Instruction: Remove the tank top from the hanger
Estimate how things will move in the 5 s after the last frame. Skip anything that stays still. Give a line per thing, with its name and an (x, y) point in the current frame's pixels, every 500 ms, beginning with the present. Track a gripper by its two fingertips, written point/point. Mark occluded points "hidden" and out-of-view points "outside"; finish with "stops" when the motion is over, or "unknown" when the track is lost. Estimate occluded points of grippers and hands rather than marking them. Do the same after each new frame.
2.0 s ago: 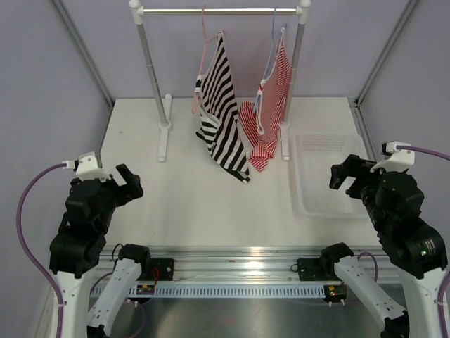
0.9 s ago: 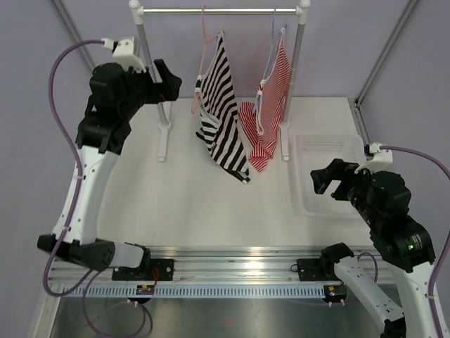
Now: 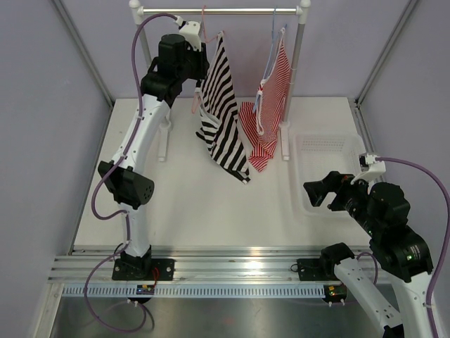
black and white striped tank top: (222, 116) (223, 116) (214, 110) (194, 136) (181, 200) (182, 208) (184, 208) (184, 206) (185, 201) (194, 200) (214, 201)
pink hanger: (206, 61) (208, 60) (194, 57) (169, 93) (161, 170) (160, 185) (160, 185) (159, 184) (163, 180) (170, 144) (173, 102)
robot's left gripper: (201, 64)/(208, 65) (206, 62)/(207, 62) (195, 51)/(195, 51) (164, 89)/(164, 89) (157, 171)/(158, 171) (163, 187)/(163, 187) (164, 186)/(165, 186) (162, 185)/(162, 185) (159, 185)/(160, 185) (171, 158)/(171, 158) (192, 115)/(192, 116)
robot's right gripper: (305, 183)/(330, 183) (302, 184)/(326, 184) (301, 182)/(325, 182) (295, 176)/(317, 173) (227, 155)/(243, 150) (198, 155)/(214, 151) (203, 151)/(206, 150) (212, 146)/(212, 146) (220, 138)/(220, 138) (235, 138)/(235, 138) (261, 158)/(261, 158)

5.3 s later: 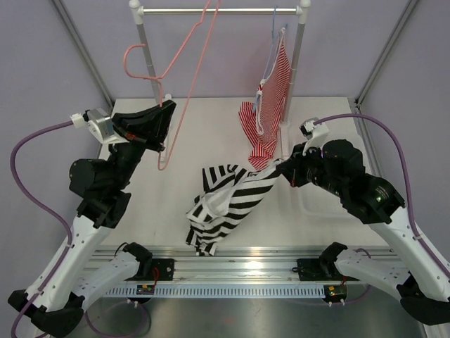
black and white striped tank top: (226, 201) (235, 206) (236, 206) (236, 206) (236, 206) (236, 206) (236, 206) (232, 207) (227, 207) (256, 190) (307, 174)
pink hanger: (174, 77) (155, 115) (171, 90) (180, 65) (181, 51) (185, 53) (188, 59) stops
robot's left gripper: (172, 101)/(172, 101) (150, 129)/(150, 129) (173, 99)/(174, 99) (179, 62)/(179, 62) (180, 49)/(181, 49) (184, 55)/(185, 55) (161, 70)/(187, 66) (140, 157)/(166, 153) (133, 178)/(159, 175) (122, 178)/(150, 174) (120, 179)/(148, 173)
robot's right gripper: (278, 166)/(278, 166) (251, 187)/(263, 182) (266, 180)/(289, 174) (270, 187)/(293, 180) (268, 190)/(290, 183) (265, 193)/(286, 185) (251, 189)/(273, 184) (244, 203)/(266, 199) (241, 202)/(241, 202) (256, 172)/(257, 172) (332, 136)/(332, 136)

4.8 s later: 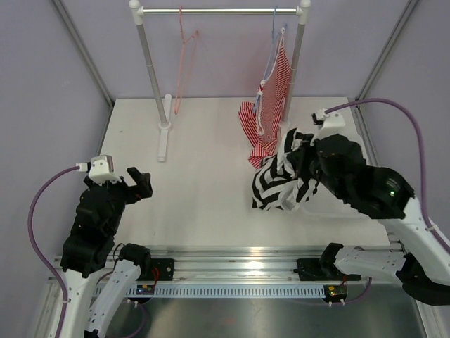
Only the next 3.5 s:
black and white striped tank top: (285, 175) (331, 173) (332, 179) (327, 179) stops
robot's left gripper: (121, 179)/(148, 173) (120, 179)/(148, 173) (121, 178)/(148, 173) (119, 179)/(147, 173) (112, 180)/(139, 171) (103, 177)/(133, 167) (99, 185)/(130, 177) (100, 186)/(131, 178)
robot's right gripper: (292, 155)/(292, 155) (349, 144)/(350, 144) (349, 140)/(350, 141) (316, 166)/(338, 173) (332, 122)/(361, 132) (339, 161)/(371, 166) (344, 181)/(377, 185) (344, 180)/(377, 185)

